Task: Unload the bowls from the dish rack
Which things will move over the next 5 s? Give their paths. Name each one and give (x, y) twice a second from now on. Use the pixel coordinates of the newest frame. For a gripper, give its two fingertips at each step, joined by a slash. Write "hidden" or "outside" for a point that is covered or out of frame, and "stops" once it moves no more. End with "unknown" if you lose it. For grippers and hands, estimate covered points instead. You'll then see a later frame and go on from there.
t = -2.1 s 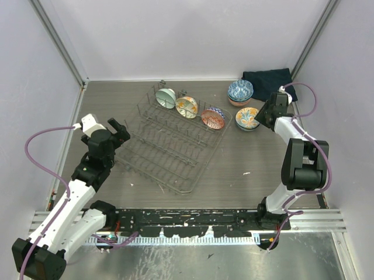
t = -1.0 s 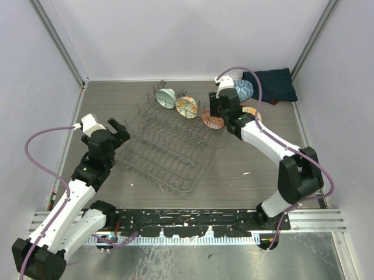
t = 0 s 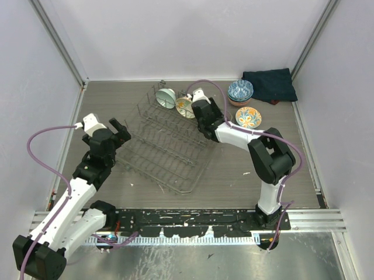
red patterned bowl: hidden hidden (212, 116) hidden hidden (233, 102) (251, 105) (250, 113) (249, 116) stops
robot's right gripper: (212, 113)/(219, 110) (217, 112)/(220, 110) (218, 113)/(219, 112) (220, 112)/(222, 111) (225, 105)/(226, 104) (246, 101)/(247, 101) (262, 115)/(263, 116) (260, 121)/(261, 122) (258, 123)/(259, 123) (258, 122)/(259, 123) (256, 120)/(260, 123)

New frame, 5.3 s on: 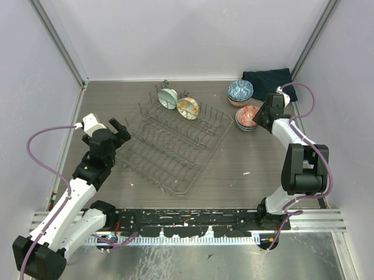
robot's right gripper: (256, 120)/(261, 123) (258, 116)/(262, 119) (259, 118)/(263, 120) (259, 119)/(262, 121) (260, 121)/(261, 121) (260, 121)/(261, 122) (259, 120)/(261, 122) (258, 121)/(261, 122) (256, 115)/(263, 119) (205, 110)/(213, 109) (187, 105)/(195, 102)

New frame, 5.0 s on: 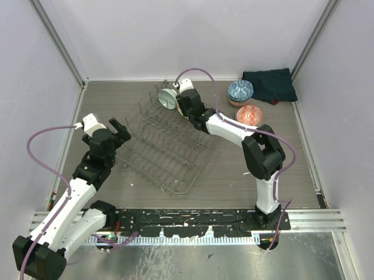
cream bowl with orange flowers: (188, 108) (188, 108) (187, 108) (188, 108) (193, 106) (203, 100) (243, 100) (253, 107) (251, 110) (249, 112) (250, 114)
robot's right gripper: (187, 106)/(194, 102) (191, 104)/(197, 101) (193, 104)/(197, 103) (196, 105)/(197, 105) (201, 104)/(202, 103) (208, 97)/(208, 97) (252, 108)/(253, 109) (261, 117)/(262, 117) (260, 119)/(260, 120) (257, 123)/(258, 123) (258, 124)/(258, 124)

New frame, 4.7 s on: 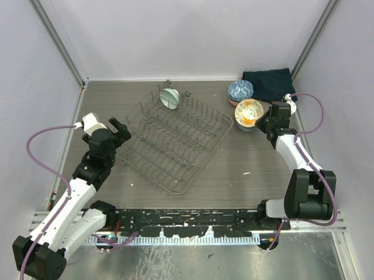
robot's right gripper: (258, 122)/(258, 122) (258, 123)/(258, 124) (256, 122)/(257, 122) (256, 119)/(258, 121) (257, 114)/(261, 118) (214, 109)/(221, 109) (175, 100)/(182, 97) (169, 96)/(177, 92) (169, 99)/(177, 94) (173, 95)/(176, 93) (174, 95)/(176, 94)

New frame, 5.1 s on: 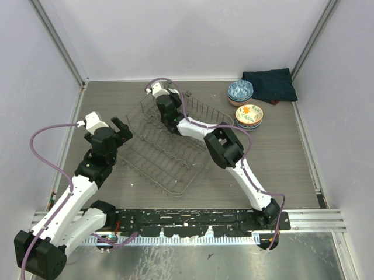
pale green bowl: (169, 99) (169, 97) (170, 95) (170, 92) (182, 92) (219, 98) (247, 105) (247, 107) (248, 109) stops
robot's right gripper: (175, 95)/(176, 94) (175, 95)/(177, 94) (176, 92)/(177, 92) (177, 89)/(178, 88) (191, 89)/(192, 88) (249, 86)/(250, 87) (261, 110)/(262, 111) (261, 115)/(262, 115) (260, 114)/(261, 115) stops

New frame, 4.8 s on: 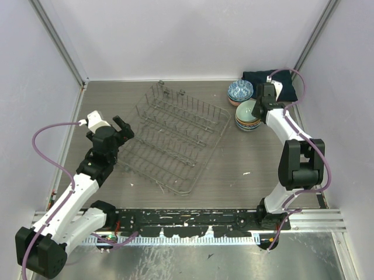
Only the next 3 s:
robot's left gripper: (110, 134)/(128, 124) (110, 134)/(128, 124) (110, 134)/(128, 124) (111, 134)/(128, 124) (117, 135)/(135, 127) stops
robot's right gripper: (259, 114)/(261, 115) (258, 110)/(265, 112) (255, 108)/(274, 117) (258, 128)/(273, 139) (262, 135)/(275, 146) (251, 141)/(264, 149) (251, 141)/(264, 148)

